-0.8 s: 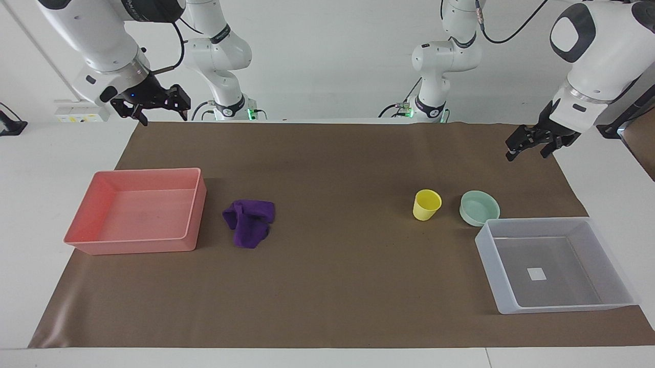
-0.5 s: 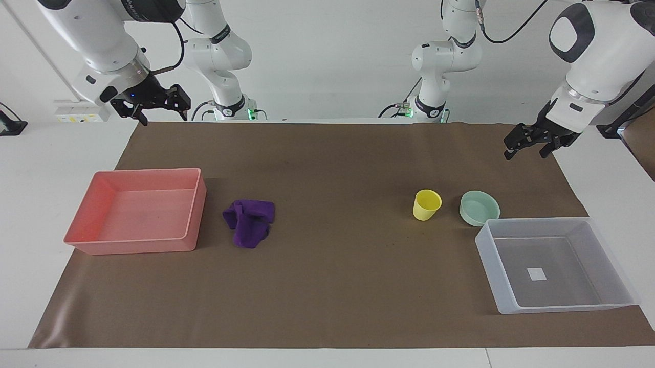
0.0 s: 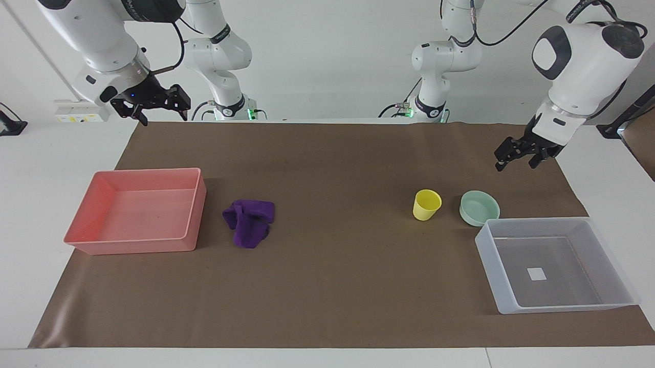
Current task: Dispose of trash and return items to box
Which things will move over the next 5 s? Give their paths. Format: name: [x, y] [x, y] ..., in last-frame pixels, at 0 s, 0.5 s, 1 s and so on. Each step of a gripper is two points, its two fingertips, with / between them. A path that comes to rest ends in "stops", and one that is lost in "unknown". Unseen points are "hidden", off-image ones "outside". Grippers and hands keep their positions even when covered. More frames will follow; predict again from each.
purple cloth: [249, 222] [249, 222] [249, 222] [249, 222] [250, 222] [252, 222] [240, 213] [201, 195] [147, 189] [150, 197] [162, 208]
pale green bowl: [479, 208] [479, 208] [479, 208] [486, 205] [515, 211] [537, 252] [534, 275] stops
left gripper: [145, 125]/[185, 120] [144, 129]/[185, 124] [153, 143]/[193, 138] [200, 197]/[235, 190] [233, 220]/[258, 215] [246, 221]/[261, 218] [237, 210]/[245, 208] [197, 191]/[205, 188] [141, 185]/[149, 181] [144, 196]/[153, 190] [145, 198]/[169, 193]
right gripper: [498, 170]/[532, 167] [490, 192]/[517, 188] [484, 211]/[503, 206] [494, 210]/[500, 208] [526, 210]/[530, 205] [546, 250]/[550, 244] [542, 273]/[546, 266] [533, 250]/[556, 242] [459, 209]/[475, 203] [430, 199]/[442, 198] [439, 202]/[445, 201]

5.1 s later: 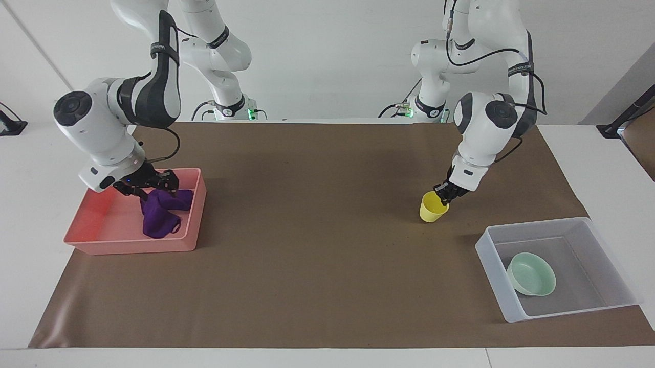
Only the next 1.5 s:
yellow cup: [433, 206] [491, 215] [549, 260] [543, 267]
left gripper: [145, 199]/[174, 193] [168, 181]/[199, 177] [151, 139]/[188, 135] [149, 126]/[188, 121]
right gripper: [442, 203]/[446, 201] [501, 208]/[505, 205] [556, 250]/[561, 248] [540, 251]/[546, 250]

